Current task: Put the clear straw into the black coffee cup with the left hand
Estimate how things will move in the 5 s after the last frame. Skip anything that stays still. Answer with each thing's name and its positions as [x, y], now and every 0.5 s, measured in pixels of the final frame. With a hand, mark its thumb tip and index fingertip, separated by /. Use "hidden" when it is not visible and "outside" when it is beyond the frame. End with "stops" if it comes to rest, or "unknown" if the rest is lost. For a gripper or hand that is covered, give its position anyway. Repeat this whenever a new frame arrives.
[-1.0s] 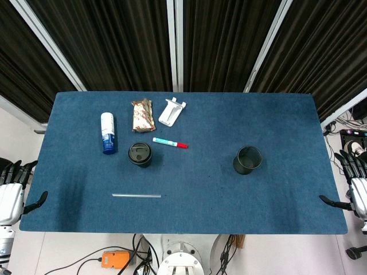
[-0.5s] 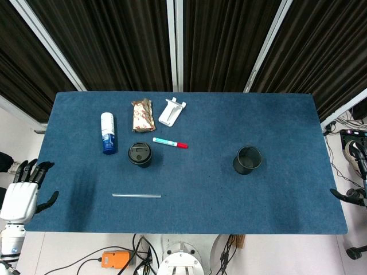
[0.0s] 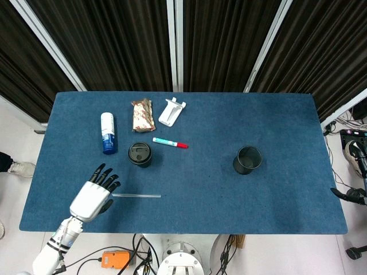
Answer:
clear straw: [136, 196] [136, 196] [136, 196] [136, 195] [128, 194] [108, 175] [118, 144] [136, 138] [138, 141] [139, 143] [138, 148]
left robot hand: [112, 200]/[120, 184] [134, 202]/[143, 188] [142, 199]/[150, 187] [139, 198]/[147, 186] [132, 198]/[136, 184] [114, 177]/[114, 169] [119, 146]/[118, 137] [137, 140]/[134, 131] [139, 145]/[137, 135] [139, 147]/[138, 137] [136, 150]/[135, 138]
right robot hand: [330, 188]/[352, 146] [329, 190]/[348, 147] [328, 189]/[346, 147] [326, 189]/[343, 147] [326, 189]/[343, 147] [313, 198]/[324, 156] [312, 199]/[321, 158] [311, 199]/[320, 158] [312, 199]/[321, 157] [312, 199]/[322, 158] [314, 199]/[325, 158]

